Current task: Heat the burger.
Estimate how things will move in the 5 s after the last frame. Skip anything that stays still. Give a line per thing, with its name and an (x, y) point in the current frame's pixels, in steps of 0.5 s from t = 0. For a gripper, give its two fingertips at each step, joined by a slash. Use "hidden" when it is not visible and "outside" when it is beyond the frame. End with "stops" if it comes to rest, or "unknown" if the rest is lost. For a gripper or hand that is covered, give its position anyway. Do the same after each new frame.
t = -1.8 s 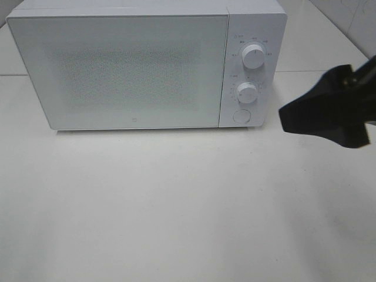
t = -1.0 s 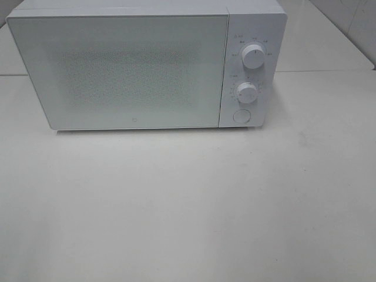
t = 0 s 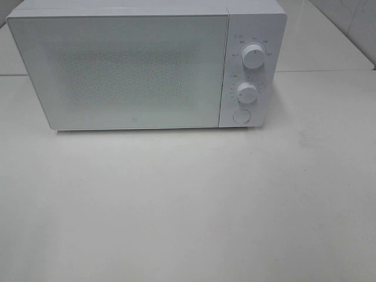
black robot gripper: outside outside outside outside outside outside (354, 73)/(360, 73) (316, 115)/(322, 115) (286, 133)/(292, 134) (253, 127)/(260, 128) (248, 120)/(255, 120)

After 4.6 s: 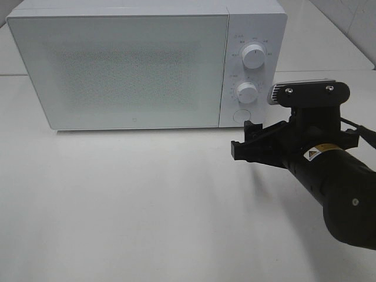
white microwave door: (125, 73) (125, 73) (125, 73) (125, 73) (125, 73) (125, 73) (125, 73) (125, 73) (123, 76) (119, 85) (115, 94)
black robot gripper: (247, 125)/(253, 126) (249, 119)/(256, 119) (253, 127)/(255, 132) (253, 132)/(254, 137) (241, 125)/(243, 129) (241, 119)/(243, 123) (239, 117)/(240, 121) (240, 116)/(241, 120) stops

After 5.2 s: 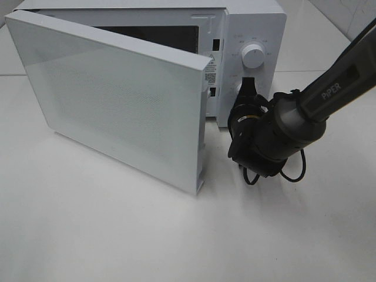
white microwave door: (113, 98) (75, 126) (56, 140) stops
black robot gripper: (239, 114)/(240, 118) (239, 114)/(240, 118) (237, 110)/(239, 115) (233, 120)/(235, 125) (226, 134)/(232, 137) (230, 150)/(234, 156) (245, 142)/(239, 163) (239, 101)/(237, 131) (220, 78)/(226, 109) (199, 75)/(203, 104) (177, 72)/(181, 100)

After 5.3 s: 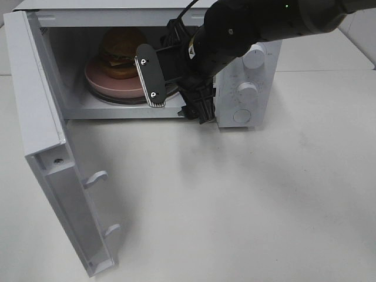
pink plate: (130, 72) (130, 72) (130, 72) (130, 72) (131, 73) (135, 75) (137, 79) (141, 86) (146, 96) (169, 108) (200, 117)
burger: (124, 53) (124, 53) (124, 53) (124, 53) (125, 53) (130, 55) (132, 57) (135, 64) (139, 72) (158, 82) (188, 86)
black robot gripper: (164, 70)/(168, 97) (151, 74)/(155, 99) (145, 75)/(149, 99) (141, 79)/(144, 98) (141, 85)/(143, 98) (145, 92)/(146, 98) (147, 95)/(148, 101) (153, 104)/(155, 110) (163, 115)/(164, 122) (185, 129)/(186, 136) (218, 145)/(220, 152)

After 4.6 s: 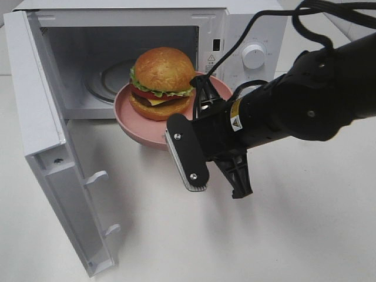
pink plate: (175, 111) (207, 119) (251, 134) (319, 149) (365, 146) (375, 147) (375, 153) (375, 159) hidden hidden (375, 200)
burger: (163, 84) (195, 86) (238, 96) (302, 108) (358, 104) hidden hidden hidden hidden hidden hidden
black robot gripper: (190, 132)/(191, 139) (224, 150)/(227, 157) (269, 177)/(274, 188) (335, 199)/(340, 214) outside outside outside outside outside (375, 191)/(375, 200) (367, 197)/(367, 206)

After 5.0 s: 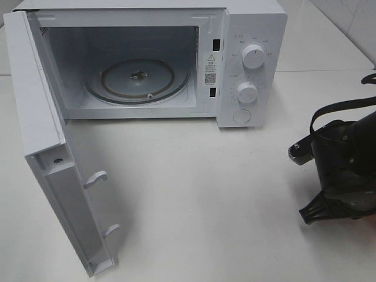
black robot gripper: (367, 197)/(367, 206) (363, 197)/(361, 207) (367, 192)/(355, 210) (370, 189)/(349, 218) (373, 191)/(344, 229) outside outside outside outside outside outside

